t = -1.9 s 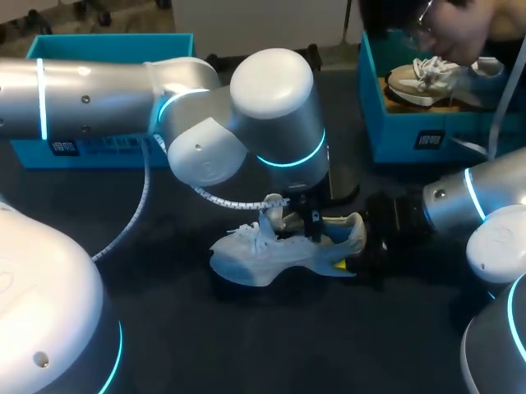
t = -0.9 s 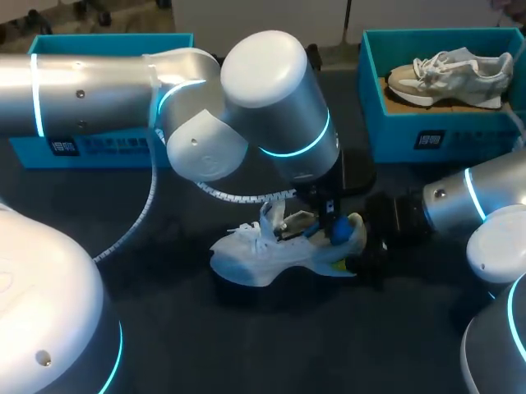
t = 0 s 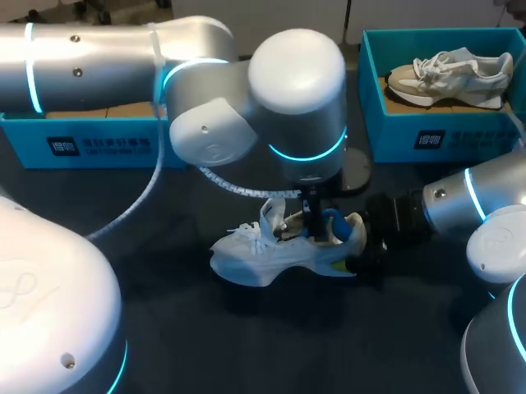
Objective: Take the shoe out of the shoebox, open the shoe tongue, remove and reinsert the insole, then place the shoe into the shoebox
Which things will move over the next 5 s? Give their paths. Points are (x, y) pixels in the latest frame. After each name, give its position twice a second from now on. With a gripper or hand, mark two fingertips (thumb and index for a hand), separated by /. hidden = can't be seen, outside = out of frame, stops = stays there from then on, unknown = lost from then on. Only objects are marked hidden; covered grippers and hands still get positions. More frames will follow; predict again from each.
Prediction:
blue and black insole: (297, 238) (297, 238) (298, 238) (299, 238) (302, 233) (319, 204) (341, 172) (366, 138) (374, 112) (362, 103) (366, 98)
robot's left gripper: (315, 186)/(318, 229) (316, 191)/(318, 224) (322, 195)/(325, 228) (327, 212)/(327, 216) (323, 205)/(323, 208) (329, 185)/(329, 188) (354, 153)/(356, 156) (383, 118)/(384, 120) (393, 93)/(395, 95) (374, 85)/(375, 87) (377, 80)/(378, 82)

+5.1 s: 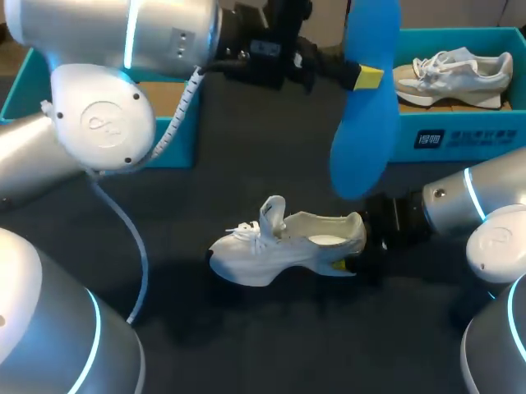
blue and black insole: (367, 97) (365, 96) (352, 113) (340, 127) (338, 144) (327, 154) (319, 155) stops
human hand on the left: outside outside outside outside outside outside outside outside (291, 9)/(286, 16) (327, 15)/(322, 24) (370, 8)/(364, 16)
human hand on the right: outside outside outside outside outside outside outside (394, 12)/(398, 19) (321, 6)/(311, 17) outside outside
robot's left gripper: (379, 77)/(380, 79) (371, 75)/(372, 75) (357, 89)/(357, 89) (342, 97)/(343, 97) (344, 117)/(344, 117) (329, 127)/(330, 127) (322, 128)/(323, 128) stops
robot's right gripper: (333, 266)/(332, 235) (333, 266)/(331, 235) (333, 266)/(331, 235) (333, 266)/(332, 235) (333, 266)/(331, 235) (333, 266)/(331, 235) (333, 266)/(331, 235) (332, 269)/(331, 233) (341, 262)/(340, 226) (344, 255)/(345, 217) (350, 246)/(351, 208)

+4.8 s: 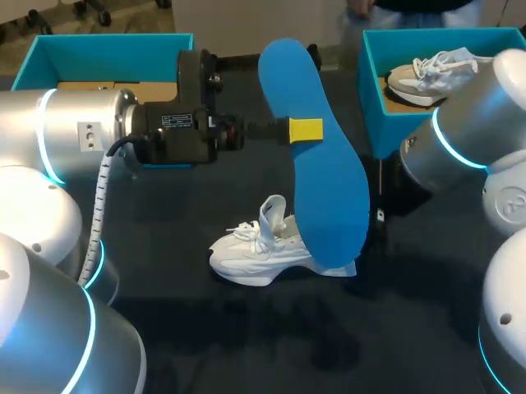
white sneaker: (288, 247) (288, 247) (288, 247) (288, 247) (288, 247) (288, 247) (288, 247) (288, 247) (288, 247) (287, 242) (283, 229)
robot's right gripper: (347, 249)/(349, 210) (352, 240)/(350, 202) (349, 240)/(342, 203) (344, 241)/(337, 204) (344, 241)/(337, 204) (344, 241)/(337, 204) (329, 225)/(322, 189) (318, 233)/(311, 200) (315, 236)/(312, 221) (318, 233)/(318, 231) (312, 231)/(313, 230)

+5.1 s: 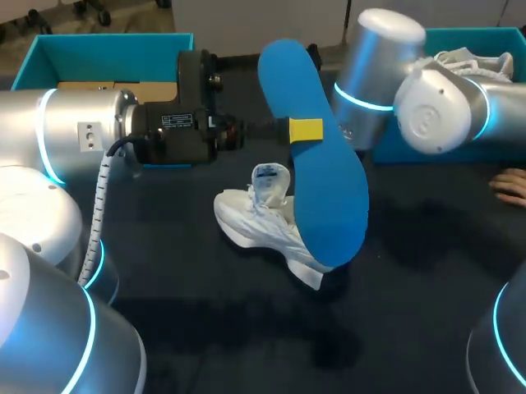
white sneaker: (283, 228) (284, 221) (288, 222) (289, 216) (283, 227) (285, 232) (288, 238) stops
human hand on the right: (505, 171)/(493, 177) (515, 179)/(497, 185) (511, 173)/(499, 178) (510, 170)/(498, 176) (507, 174)/(491, 178) (509, 174)/(494, 178) (511, 174)/(496, 177) outside outside outside (495, 95)/(501, 74)
robot's right gripper: (312, 232)/(313, 232) (312, 231)/(313, 230) (313, 236)/(315, 236) (306, 237)/(308, 237) (303, 243)/(304, 243) (297, 248)/(310, 247) (276, 230)/(318, 232) (282, 212)/(322, 219) (287, 214)/(326, 222) (284, 181)/(319, 196) (313, 166)/(337, 183)

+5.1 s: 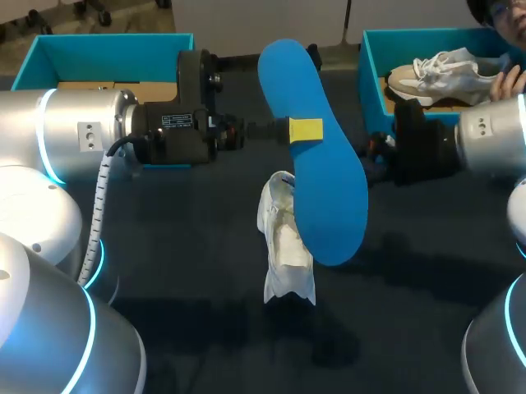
blue and black insole: (318, 155) (318, 156) (318, 156) (318, 157) (295, 151) (273, 146) (263, 140) (267, 151) (265, 154) (268, 150) (278, 158)
human hand on the right: (495, 95)/(501, 74) (491, 70)/(493, 53) (487, 45)/(485, 31) (483, 21)/(477, 10) outside outside (505, 40)/(499, 24) (505, 25)/(513, 2) outside (495, 50)/(500, 30) (491, 51)/(504, 16)
robot's left gripper: (322, 128)/(322, 128) (322, 128)/(322, 128) (322, 128)/(322, 128) (323, 131)/(324, 132) (303, 142)/(303, 144) (277, 147)/(277, 150) (272, 138)/(272, 141) (278, 145)/(278, 148) (272, 151)/(272, 154) (279, 151)/(279, 153) (291, 161)/(291, 163)
robot's right gripper: (318, 165)/(340, 181) (317, 136)/(331, 158) (320, 106)/(327, 139) (338, 108)/(342, 144) (340, 110)/(344, 146) (340, 110)/(344, 146) (340, 110)/(344, 146) (340, 110)/(344, 146) (340, 110)/(344, 146) (340, 110)/(344, 146) (323, 109)/(327, 146)

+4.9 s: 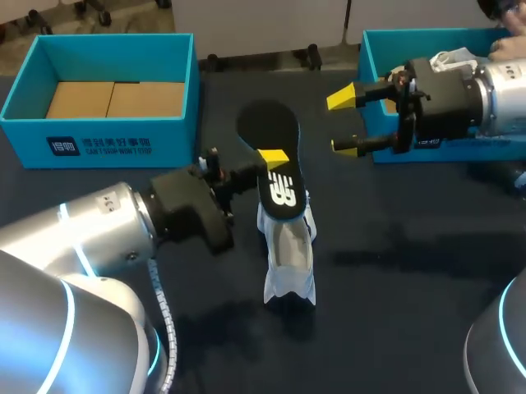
blue and black insole: (275, 158) (290, 162) (301, 159) (308, 153) (316, 149) (324, 152) (328, 154) (328, 154) (324, 155) stops
human hand on the right: (491, 51)/(504, 16) outside (474, 170)/(462, 176) (474, 170)/(462, 176) (475, 170)/(462, 176) (478, 163)/(465, 167) (476, 158)/(463, 162) (478, 157)/(465, 161) (479, 156)/(467, 160) (478, 156)/(465, 159) (474, 159)/(460, 157)
robot's left gripper: (286, 158)/(286, 160) (303, 163)/(303, 165) (315, 159)/(314, 161) (321, 156)/(321, 158) (316, 143)/(313, 170) (305, 133)/(294, 170) (285, 107)/(272, 149) (288, 88)/(268, 135) (296, 90)/(266, 132) (318, 81)/(275, 118) (324, 85)/(272, 112)
robot's right gripper: (328, 108)/(332, 145) (308, 116)/(311, 145) (300, 128)/(301, 143) (298, 135)/(298, 136) (306, 131)/(306, 133) (317, 135)/(317, 137) (320, 137)/(320, 138) (320, 139)/(320, 140) (317, 137)/(317, 139) (313, 140)/(313, 142) (313, 141)/(313, 142)

